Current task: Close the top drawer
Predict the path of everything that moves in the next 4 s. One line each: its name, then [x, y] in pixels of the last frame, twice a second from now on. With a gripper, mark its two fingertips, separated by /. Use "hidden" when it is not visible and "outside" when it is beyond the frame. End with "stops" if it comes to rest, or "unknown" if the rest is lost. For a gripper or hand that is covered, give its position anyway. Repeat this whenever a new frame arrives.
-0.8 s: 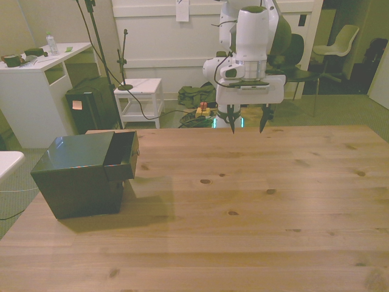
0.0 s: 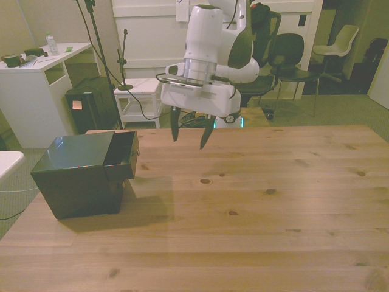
dark top drawer: [101, 158] [101, 158] [101, 158] [101, 158] [101, 158] [101, 158] [94, 158] [86, 158] [78, 158]
gripper: [177, 138]/[201, 146] [145, 149]/[161, 163] [148, 152]/[162, 167] [160, 155]/[168, 164] [158, 146]/[160, 149] [143, 141]/[143, 141] [135, 139]/[135, 139] [124, 136]/[124, 136] [117, 135]/[117, 135]

